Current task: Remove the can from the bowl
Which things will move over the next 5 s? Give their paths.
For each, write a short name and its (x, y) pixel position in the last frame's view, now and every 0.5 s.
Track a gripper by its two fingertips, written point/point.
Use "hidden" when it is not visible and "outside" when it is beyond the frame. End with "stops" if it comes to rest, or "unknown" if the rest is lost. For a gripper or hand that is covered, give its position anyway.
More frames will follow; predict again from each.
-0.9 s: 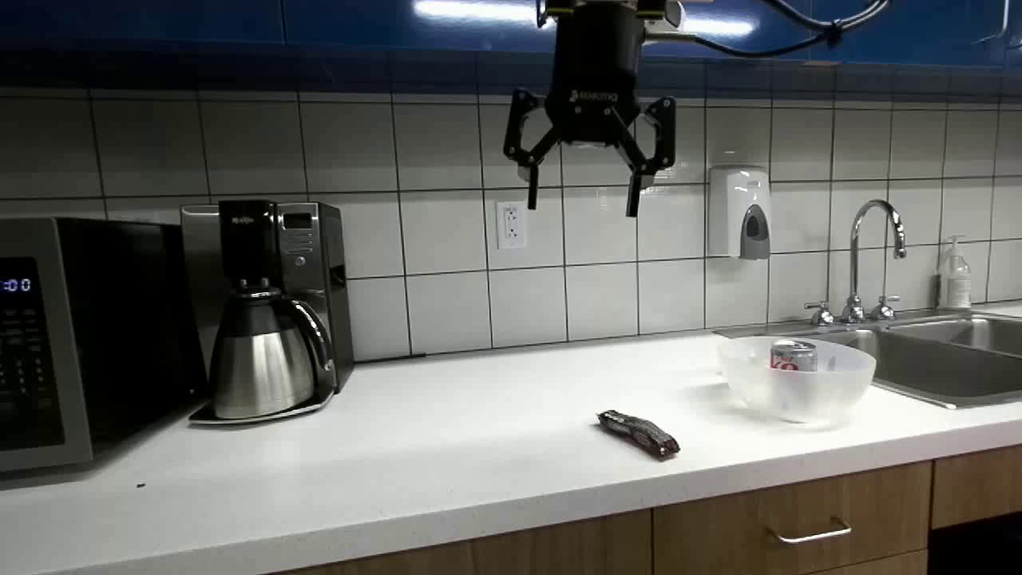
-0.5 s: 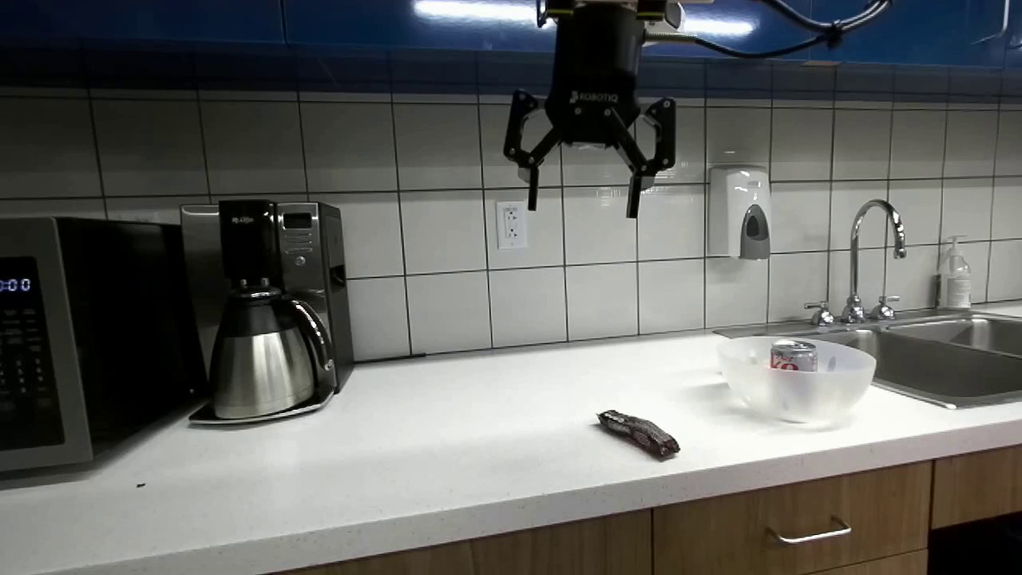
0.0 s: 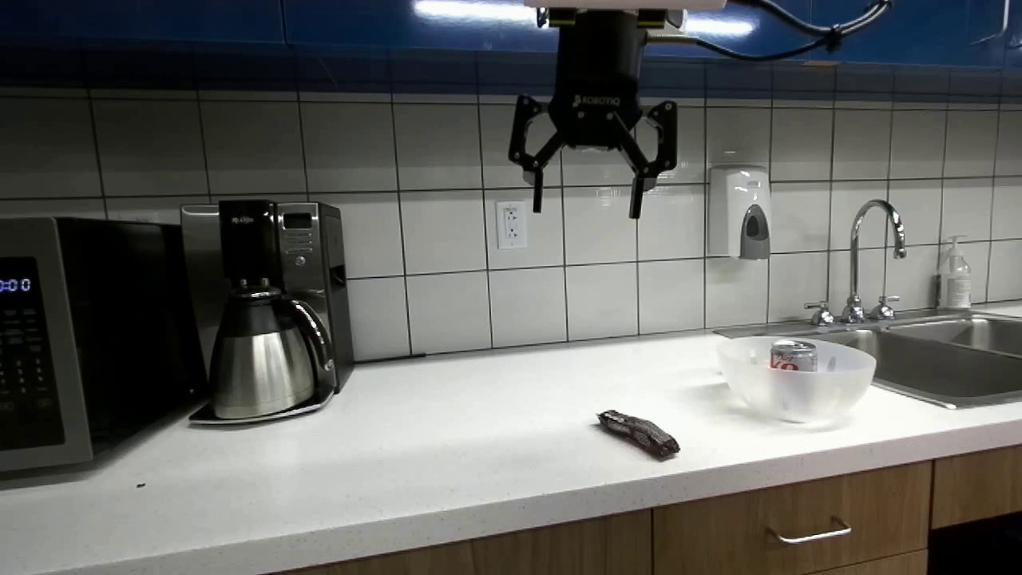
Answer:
gripper: (629, 217)/(542, 213) (671, 238)/(591, 237) (738, 249)/(660, 251) (803, 264)/(723, 266) (853, 288)/(772, 289) (854, 309)/(779, 310) (843, 336)/(770, 338) (832, 359)/(761, 361) (826, 363)/(758, 366) (819, 368)/(772, 370) (809, 361)/(763, 363)

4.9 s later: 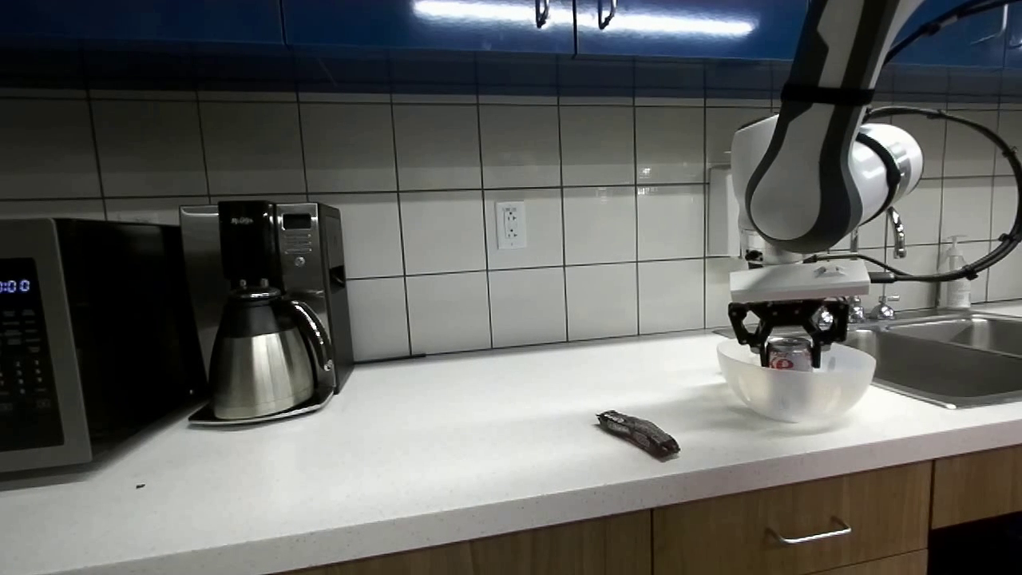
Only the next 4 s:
silver soda can: (787, 371) (758, 326) (725, 291) (686, 295) (664, 338) (647, 363) stops
gripper: (813, 364)/(767, 366) (776, 323)/(733, 324) (750, 275)/(707, 277) (707, 284)/(665, 283) (685, 331)/(645, 329) (669, 361)/(632, 358) (666, 353)/(614, 348) (661, 333)/(609, 329) (656, 292)/(602, 290)

